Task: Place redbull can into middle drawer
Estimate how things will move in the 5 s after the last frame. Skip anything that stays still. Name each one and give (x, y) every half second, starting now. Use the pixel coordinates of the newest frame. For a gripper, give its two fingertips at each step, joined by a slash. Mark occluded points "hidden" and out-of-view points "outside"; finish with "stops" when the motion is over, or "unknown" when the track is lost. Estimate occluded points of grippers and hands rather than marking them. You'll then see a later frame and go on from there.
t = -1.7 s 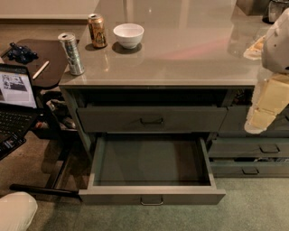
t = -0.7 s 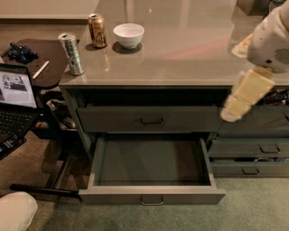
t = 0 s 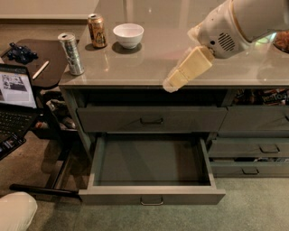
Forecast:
slim silver Red Bull can: (72, 54) (72, 54) (72, 54) (72, 54) (72, 54) (72, 54) (72, 54) (71, 53) (72, 52) (76, 52) (83, 52)
robot gripper with yellow fingers: (168, 88)/(191, 34) (147, 82)/(170, 31) (126, 76)/(150, 28) (97, 70)/(123, 24) (91, 69)/(116, 25) (80, 69)/(103, 28) (68, 71)/(89, 36) (58, 70)/(77, 43) (56, 64)/(68, 48) (60, 59)/(67, 50) (68, 59)/(75, 50)

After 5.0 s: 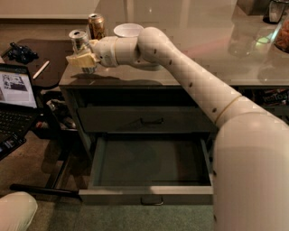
slim silver Red Bull can: (83, 52) (96, 59) (109, 65) (120, 85) (127, 115) (123, 129) (119, 144) (116, 154) (115, 156) (115, 158) (116, 162)
robot gripper with yellow fingers: (68, 59)/(75, 50) (82, 67)/(88, 57) (95, 76)/(102, 64) (106, 97)/(113, 84) (113, 125)/(120, 114) (110, 139)/(116, 128) (107, 152)/(113, 143) (105, 162)/(111, 153) (105, 163)/(110, 155) (105, 165)/(111, 157) (107, 168)/(112, 160)

